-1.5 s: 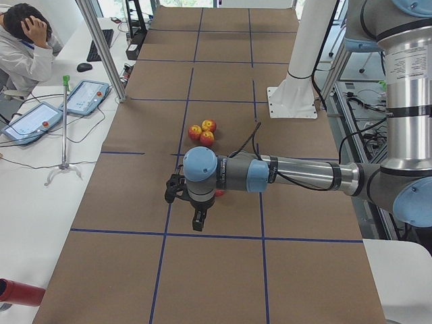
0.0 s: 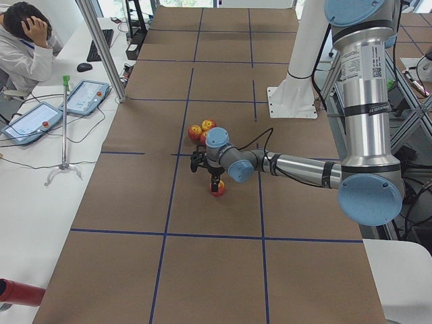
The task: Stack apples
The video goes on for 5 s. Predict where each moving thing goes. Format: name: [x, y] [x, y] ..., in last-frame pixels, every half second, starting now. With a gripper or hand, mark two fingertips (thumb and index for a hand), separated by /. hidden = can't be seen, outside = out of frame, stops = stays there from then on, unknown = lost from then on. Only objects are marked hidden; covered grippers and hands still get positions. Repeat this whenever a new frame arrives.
red-yellow apple: [217, 188] [217, 188] [217, 188] [217, 183] [214, 160] [211, 144] [207, 133] [204, 124] stops
person's hand: [28, 35]/[22, 22] [29, 35]/[23, 21] [30, 34]/[24, 21] [32, 33]/[27, 20] [35, 30]/[33, 19] stops
robot's left gripper: [215, 190]/[217, 173] [214, 196]/[216, 179] [215, 198]/[217, 181] [217, 196]/[220, 181] [217, 177]/[219, 164] [208, 141]/[209, 129] [205, 130]/[206, 120] stops

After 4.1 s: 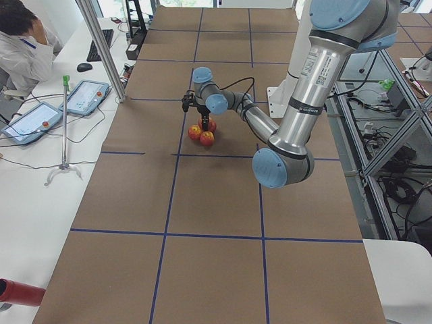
robot's left gripper: [206, 131]/[207, 121] [206, 132]/[207, 122] [206, 132]/[207, 122] [206, 133]/[207, 120] [205, 129]/[206, 116] [198, 123]/[199, 109] [195, 148]/[199, 133] [199, 186]/[206, 168] [212, 228]/[219, 204] [217, 237]/[222, 212] [216, 236]/[220, 211]

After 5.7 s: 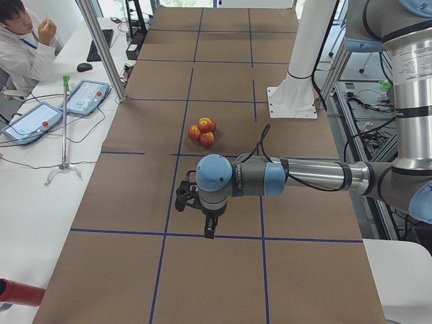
person's hand: [41, 26]/[44, 22] [39, 25]/[42, 19] [38, 24]/[41, 19] [37, 25]/[39, 20] [38, 26]/[40, 23] [47, 36]/[51, 38] [55, 52]/[61, 53] [62, 74]/[69, 70] [63, 78]/[70, 74] stops

